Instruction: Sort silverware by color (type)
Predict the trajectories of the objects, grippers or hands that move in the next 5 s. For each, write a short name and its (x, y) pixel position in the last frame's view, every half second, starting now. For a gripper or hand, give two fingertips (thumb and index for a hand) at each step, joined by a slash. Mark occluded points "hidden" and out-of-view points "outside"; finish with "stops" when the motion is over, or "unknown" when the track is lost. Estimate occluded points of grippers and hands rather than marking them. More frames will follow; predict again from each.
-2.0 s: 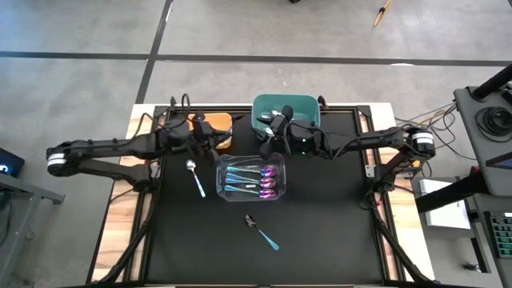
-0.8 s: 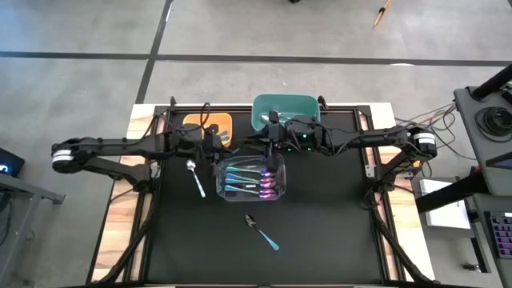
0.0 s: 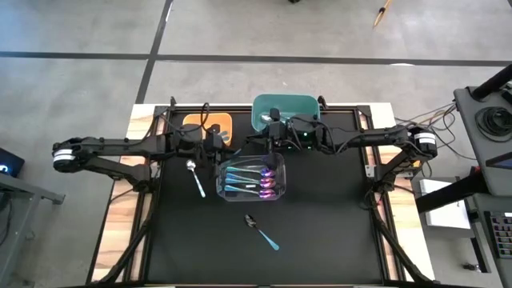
dark spoon with blue handle: (241, 149) (238, 132) (239, 127) (240, 124) (240, 123) (240, 123) (240, 123) (239, 124) (235, 125) (223, 125) (212, 125)
robot's left gripper: (238, 152)/(238, 154) (227, 124)/(231, 134) (224, 118)/(230, 128) (232, 119)/(239, 134) (240, 113)/(247, 126) (247, 115)/(252, 124) (247, 116)/(249, 121) (249, 121)/(249, 121) (241, 123)/(241, 123) (222, 124)/(222, 124) (205, 126)/(205, 126)
robot's right gripper: (246, 141)/(246, 141) (252, 126)/(252, 126) (253, 121)/(253, 121) (256, 117)/(256, 117) (255, 119)/(255, 118) (255, 118)/(255, 118) (255, 119)/(255, 118) (255, 119)/(256, 118) (253, 120)/(258, 115) (259, 114)/(264, 108) (272, 95)/(277, 90)

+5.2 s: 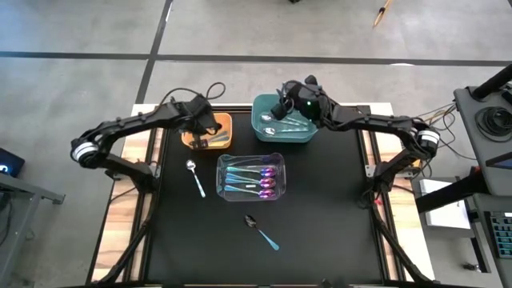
dark spoon with blue handle: (207, 125) (209, 120) (210, 115) (214, 107) (217, 101) (228, 98) (237, 96) (244, 96) (246, 97) (246, 100) (246, 102)
robot's left gripper: (204, 129)/(204, 129) (207, 129)/(207, 129) (212, 118)/(212, 118) (216, 107)/(216, 107) (219, 94)/(219, 94) (236, 93)/(236, 93) (245, 93)/(245, 93) (250, 91)/(250, 91) (254, 93)/(254, 93) (253, 94)/(255, 98) (247, 97)/(252, 106)
robot's right gripper: (276, 90)/(281, 85) (279, 88)/(284, 84) (277, 90)/(281, 86) (264, 90)/(267, 85) (255, 91)/(257, 86) (249, 96)/(251, 90) (249, 91)/(251, 85) (250, 87)/(253, 82) (251, 85)/(252, 82) (249, 87)/(249, 86) (250, 92)/(250, 91)

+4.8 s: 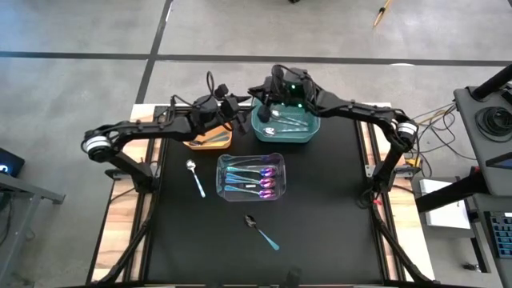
dark spoon with blue handle: (245, 102) (247, 104) (247, 103) (247, 102) (247, 102) (247, 101) (247, 100) (237, 97) (226, 95) (216, 92) (210, 93)
human hand: outside outside (204, 286)/(207, 284) (204, 286)/(208, 283) (206, 285)/(210, 281) (205, 286)/(210, 283) outside outside outside outside (237, 286)/(240, 280)
robot's left gripper: (251, 97)/(255, 105) (240, 96)/(244, 105) (247, 91)/(250, 101) (256, 90)/(258, 99) (257, 92)/(258, 96) (258, 94)/(258, 95) (257, 94)/(257, 94) (244, 84)/(244, 84) (212, 75)/(212, 75) (198, 79)/(198, 79) (189, 82)/(189, 82)
robot's right gripper: (248, 91)/(248, 91) (253, 93)/(254, 93) (253, 93)/(253, 93) (252, 98)/(252, 97) (251, 99)/(251, 99) (251, 99)/(251, 98) (250, 101)/(251, 95) (254, 89)/(256, 81) (242, 93)/(245, 86) (223, 98)/(225, 91) (212, 96)/(214, 91)

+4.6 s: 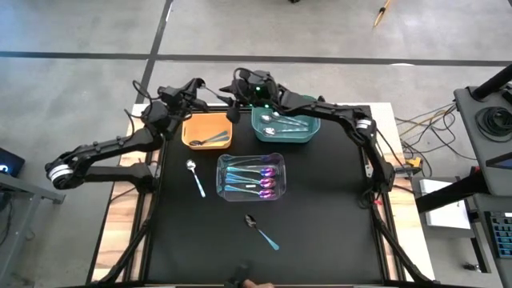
dark spoon with blue handle: (213, 92) (209, 93) (210, 94) (211, 95) (211, 102) (209, 113) (207, 123) (208, 126) stops
human hand: (244, 286)/(246, 281) (235, 286)/(238, 280) (232, 286)/(234, 282) (232, 286)/(235, 283) (233, 286)/(236, 284) outside outside outside outside outside outside
robot's left gripper: (196, 79)/(196, 79) (187, 82)/(187, 82) (193, 83)/(193, 83) (194, 83)/(194, 83) (178, 78)/(184, 79) (173, 80)/(180, 82) (201, 112)/(205, 118) (205, 120)/(207, 126) (208, 124)/(210, 130) (210, 124)/(211, 128) (209, 125)/(209, 125)
robot's right gripper: (218, 96)/(220, 90) (211, 97)/(212, 91) (210, 98)/(212, 94) (212, 97)/(212, 97) (210, 106)/(210, 106) (205, 120)/(205, 120) (207, 125)/(207, 125) (209, 127)/(209, 126) stops

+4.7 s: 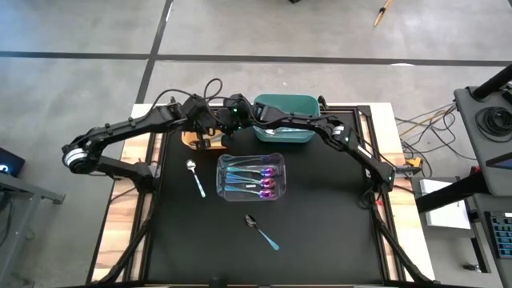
robot's left gripper: (210, 125)/(210, 126) (208, 125)/(208, 125) (200, 126)/(200, 126) (205, 127)/(205, 127) (203, 126)/(203, 126) (201, 128)/(201, 128) (201, 128)/(201, 129) (202, 123)/(203, 125) (214, 121)/(215, 123) (220, 142)/(221, 144) (222, 159)/(222, 161)
robot's right gripper: (211, 127)/(211, 127) (211, 128)/(211, 125) (216, 123)/(216, 116) (232, 115)/(232, 108) (239, 112)/(240, 105) (240, 112)/(241, 106) (240, 112)/(241, 106) (241, 112)/(242, 106) (239, 134)/(241, 129) (244, 184)/(246, 178) (259, 227)/(261, 220)

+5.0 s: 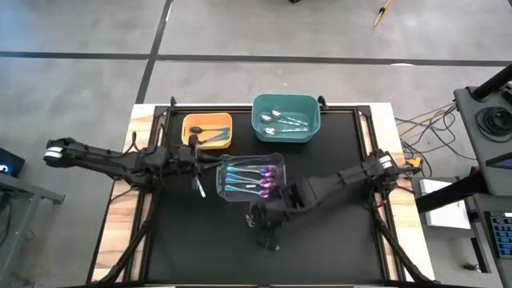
robot's left gripper: (222, 159)/(222, 161) (220, 173)/(220, 175) (226, 178)/(226, 181) stops
robot's right gripper: (259, 227)/(261, 220) (271, 237)/(274, 230) (274, 232)/(278, 226) (268, 232)/(271, 226) (261, 233)/(265, 227) (259, 233)/(263, 227) (260, 231)/(263, 225) (267, 233)/(268, 230) (272, 236)/(272, 235) stops

